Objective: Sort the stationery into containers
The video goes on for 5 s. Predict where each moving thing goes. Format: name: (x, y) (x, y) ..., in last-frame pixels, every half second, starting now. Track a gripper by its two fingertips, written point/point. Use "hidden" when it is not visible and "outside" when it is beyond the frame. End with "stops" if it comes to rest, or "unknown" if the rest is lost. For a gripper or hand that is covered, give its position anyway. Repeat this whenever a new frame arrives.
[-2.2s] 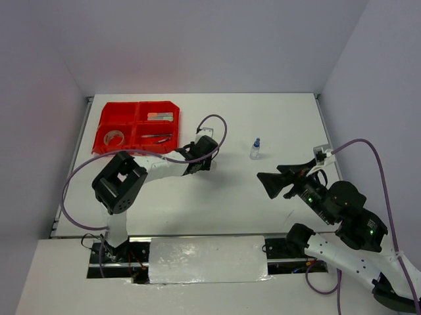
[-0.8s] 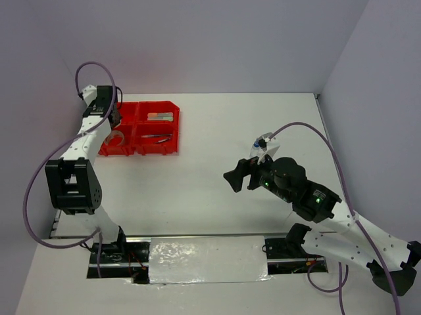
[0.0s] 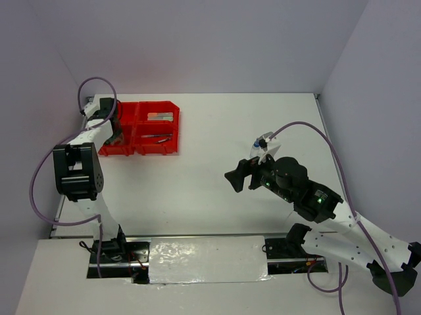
clear bottle with blue cap: (255, 149) (255, 149) hidden hidden (253, 149) (238, 149) (224, 163) (218, 167) (216, 167) (211, 151) (129, 111)
robot's left gripper: (105, 143)/(112, 135) (102, 129)/(117, 115) (157, 143)/(179, 140) (164, 177)/(183, 180) (167, 185)/(185, 189) (176, 180)/(194, 185) (206, 155)/(221, 175) (210, 158)/(221, 174) (214, 164)/(220, 172) (203, 160)/(210, 167) (132, 115)/(136, 107)
robot's right gripper: (225, 173)/(245, 164) (229, 169)/(250, 162) (259, 151)/(282, 155) (252, 155)/(270, 156) (251, 144)/(259, 145) (238, 144)/(246, 145) (218, 155)/(223, 155) (215, 160)/(219, 159) (214, 158)/(221, 157) (239, 131)/(251, 135) (258, 129)/(271, 134)

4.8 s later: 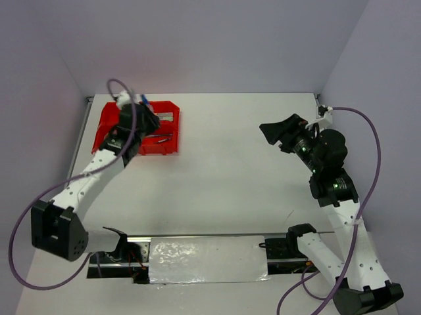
clear bottle with blue cap: (147, 106) (126, 108) (121, 103) (116, 100) (119, 104) (121, 111) (122, 118) stops
robot's left gripper: (150, 122)/(158, 118) (129, 109)/(129, 101) (119, 98)/(119, 90) (120, 105)/(119, 96) (123, 111)/(123, 103) (124, 114)/(123, 101) (118, 108)/(121, 88) (99, 116)/(116, 100) (87, 155)/(113, 148) (92, 183)/(118, 176) (93, 182)/(119, 174)
robot's right gripper: (261, 124)/(274, 130) (250, 137)/(263, 140) (243, 142)/(255, 144) (243, 142)/(254, 143) (242, 143)/(254, 144) (242, 143)/(253, 144) (242, 143)/(253, 144) (259, 138)/(281, 140) (283, 152)/(309, 152) (288, 166)/(314, 166) (289, 167)/(315, 168)

